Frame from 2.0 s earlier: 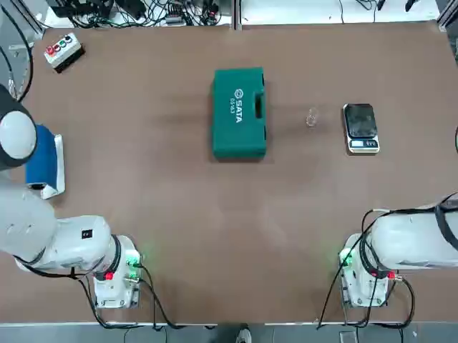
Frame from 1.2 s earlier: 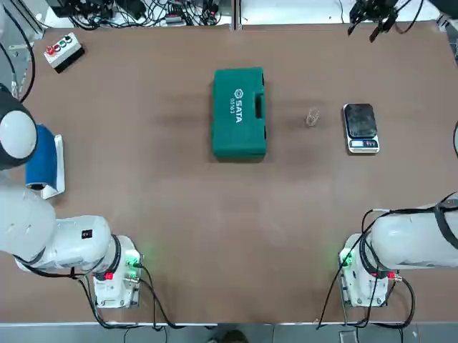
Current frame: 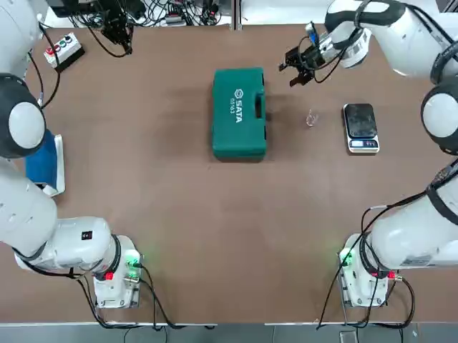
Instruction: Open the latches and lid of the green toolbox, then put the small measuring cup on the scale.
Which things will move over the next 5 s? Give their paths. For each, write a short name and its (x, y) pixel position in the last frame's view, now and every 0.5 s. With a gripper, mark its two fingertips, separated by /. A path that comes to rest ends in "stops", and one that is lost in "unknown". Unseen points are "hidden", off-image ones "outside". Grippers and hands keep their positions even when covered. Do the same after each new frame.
green toolbox: (239, 113) (239, 113) (239, 113) (239, 113) (239, 113) (239, 112) (238, 111) (238, 110) (237, 108) (236, 105) (235, 103)
left gripper: (131, 54)/(127, 52) (142, 71)/(139, 69) (149, 72)/(146, 70) (155, 73)/(152, 71) (160, 72)/(158, 71) (166, 73)/(164, 71) (173, 74)/(170, 73) (180, 75)/(177, 74) (183, 76)/(180, 75) stops
right gripper: (280, 69)/(291, 85) (271, 86)/(278, 101) (267, 90)/(273, 105) (263, 94)/(268, 109) (261, 97)/(265, 111) (259, 97)/(263, 109) (259, 95)/(262, 105) (259, 93)/(261, 102) (256, 87)/(258, 95) (251, 78)/(254, 86) (243, 67)/(247, 76)

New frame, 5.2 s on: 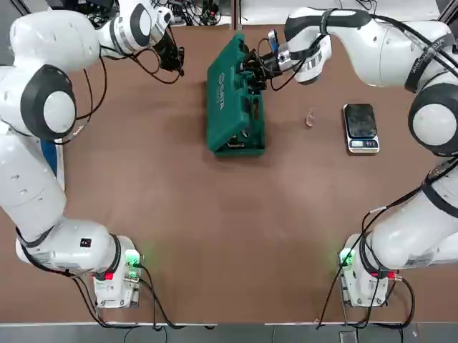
green toolbox: (235, 101) (234, 101) (232, 102) (225, 103) (220, 103) (217, 104) (217, 104) (216, 105) (214, 106) stops
left gripper: (183, 75)/(180, 74) (182, 74)/(179, 72) (185, 81)/(182, 80) (184, 82)/(181, 81) (181, 82)/(178, 81) (176, 81)/(173, 81) (175, 81)/(172, 81) (173, 80)/(170, 80) (168, 80)/(165, 81) (165, 82)/(162, 83) (165, 84)/(162, 85)
right gripper: (240, 63)/(243, 72) (228, 56)/(229, 66) (217, 49)/(218, 59) (209, 53)/(214, 70) (215, 48)/(223, 70) (230, 38)/(240, 62) (270, 36)/(283, 52) (319, 27)/(340, 32) (355, 20)/(382, 22) (379, 9)/(407, 11) (358, 27)/(385, 29)

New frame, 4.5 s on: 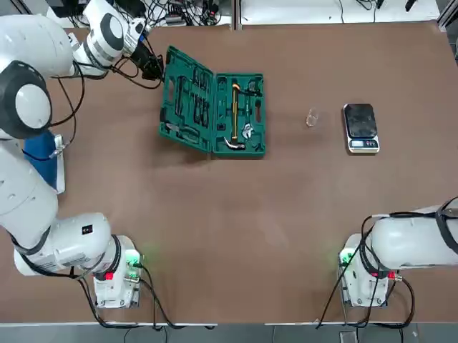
left gripper: (165, 82)/(162, 83) (165, 84)/(162, 85) (164, 87)/(161, 87) (162, 91)/(160, 92) (163, 95)/(160, 96) (163, 99)/(160, 99) (158, 92)/(154, 93) (151, 84)/(146, 85) (141, 69)/(131, 72) (126, 43)/(104, 51) (101, 26)/(78, 32)
right gripper: (379, 9)/(407, 11) (358, 27)/(385, 29) (338, 49)/(364, 51) (322, 79)/(344, 81) (310, 96)/(330, 99) (302, 107)/(317, 110) (302, 109)/(315, 112) (302, 112)/(314, 114) (304, 114)/(313, 116) stops

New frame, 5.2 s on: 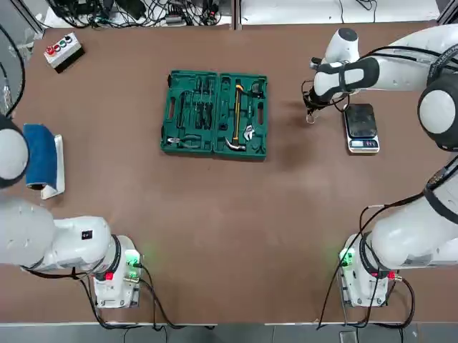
small clear measuring cup: (312, 115) (312, 114) (316, 110) (339, 109) (363, 107) (365, 112) stops
left gripper: (89, 21)/(69, 24) (92, 21)/(71, 24) (102, 21)/(81, 24) (110, 21)/(88, 25) (117, 21)/(96, 25) (119, 23)/(98, 26) (119, 23)/(98, 26) (119, 23)/(98, 26) (119, 23)/(98, 26) (113, 21)/(92, 25) (105, 19)/(84, 22)
right gripper: (308, 113)/(311, 114) (308, 111)/(311, 113) (311, 107)/(315, 109) (335, 106)/(339, 107) (359, 104)/(363, 106) (361, 109)/(365, 111) (360, 114)/(364, 115) (357, 113)/(368, 115) (358, 105)/(374, 108) (367, 73)/(387, 74) (378, 35)/(402, 34)

